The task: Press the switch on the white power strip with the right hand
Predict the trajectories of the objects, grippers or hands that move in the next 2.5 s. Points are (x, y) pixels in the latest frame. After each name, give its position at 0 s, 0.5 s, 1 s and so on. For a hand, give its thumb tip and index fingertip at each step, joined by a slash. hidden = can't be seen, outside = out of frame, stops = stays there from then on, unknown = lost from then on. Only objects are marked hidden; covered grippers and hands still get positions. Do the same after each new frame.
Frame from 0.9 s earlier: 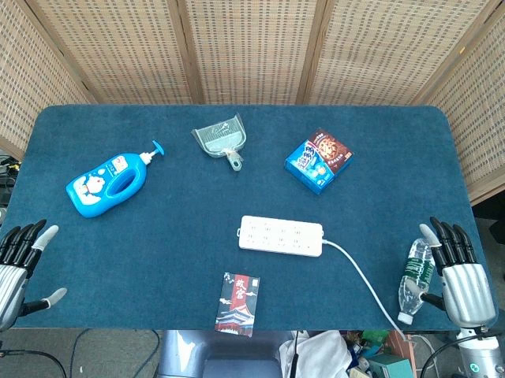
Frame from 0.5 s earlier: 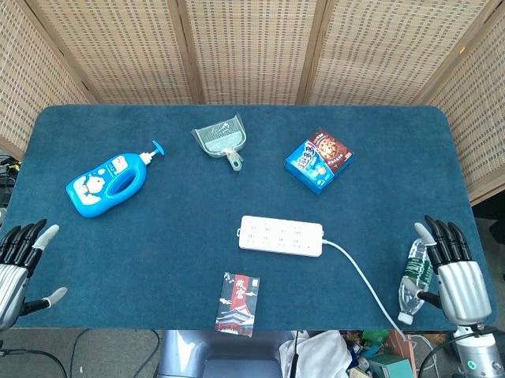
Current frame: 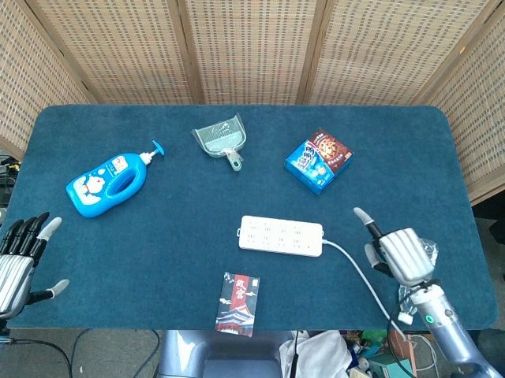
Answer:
right robot hand: (368, 246)/(356, 209) (338, 247)/(325, 225) (323, 248)/(310, 233) stops

